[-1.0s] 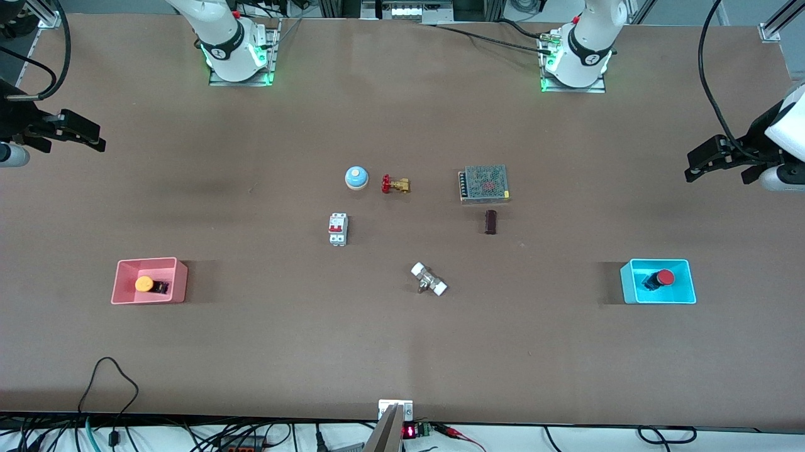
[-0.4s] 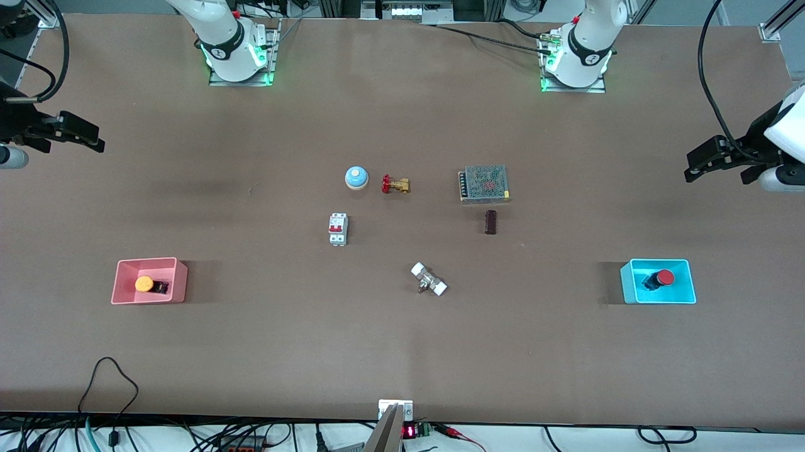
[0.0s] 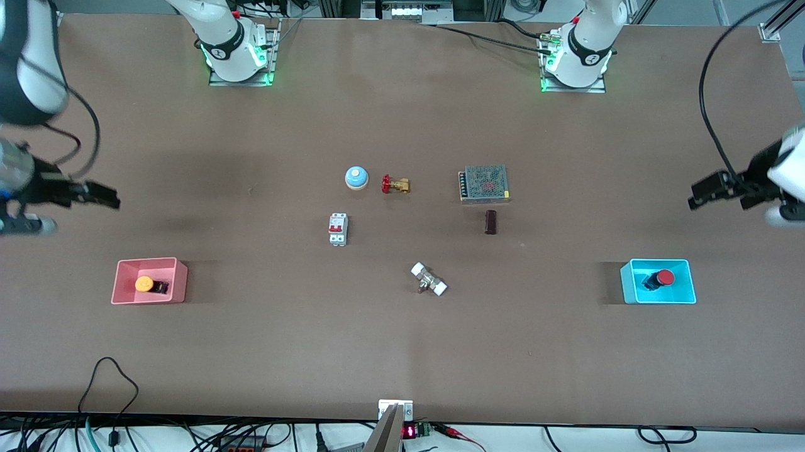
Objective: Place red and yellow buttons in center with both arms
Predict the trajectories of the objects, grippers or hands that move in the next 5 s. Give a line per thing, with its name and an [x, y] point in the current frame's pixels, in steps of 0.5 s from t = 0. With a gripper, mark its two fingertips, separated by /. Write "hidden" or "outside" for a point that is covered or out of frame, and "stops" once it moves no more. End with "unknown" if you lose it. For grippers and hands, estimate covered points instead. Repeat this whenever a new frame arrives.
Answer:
yellow push button: [150, 285] [150, 285] [150, 285] [150, 285] [150, 285] [149, 285] [143, 282] [159, 277] [188, 269] [257, 270] [292, 263]
red push button: [660, 279] [660, 279] [660, 279] [660, 279] [660, 279] [661, 279] [666, 273] [631, 264] [573, 253] [532, 250] [518, 247]
robot's left gripper: [691, 204]/[740, 204] [686, 252]/[729, 251] [666, 269]/[703, 267] [655, 274]/[690, 273] [651, 275]/[680, 274] [656, 275]/[671, 275] [669, 271]/[686, 271] [627, 262]/[644, 261] [567, 250]/[583, 247] [526, 249]/[541, 245] [511, 243]/[526, 240]
robot's right gripper: [70, 202]/[115, 203] [104, 255]/[144, 255] [120, 280]/[158, 278] [125, 288]/[162, 285] [126, 288]/[160, 286] [136, 289]/[154, 287] [133, 290]/[149, 287] [103, 275]/[121, 272] [158, 273]/[177, 268] [249, 276]/[266, 274] [283, 265]/[298, 265]

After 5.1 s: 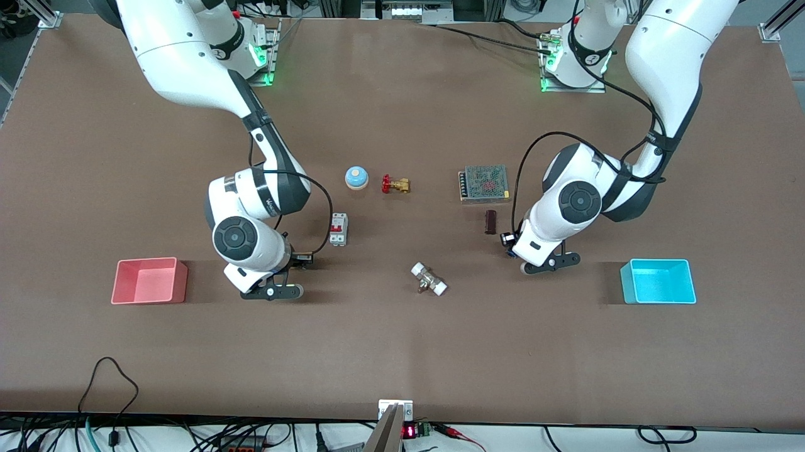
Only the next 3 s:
robot's left gripper: [510, 243]/[526, 240] [518, 255]/[551, 246] [572, 252]/[611, 243] [624, 240]/[667, 232] [670, 201]/[718, 196] [702, 170]/[754, 167] [704, 155]/[757, 153]
robot's right gripper: [284, 264]/[300, 263] [278, 263]/[307, 262] [245, 256]/[285, 256] [170, 231]/[214, 236] [74, 204]/[122, 208] [42, 166]/[94, 168] [45, 146]/[96, 148]

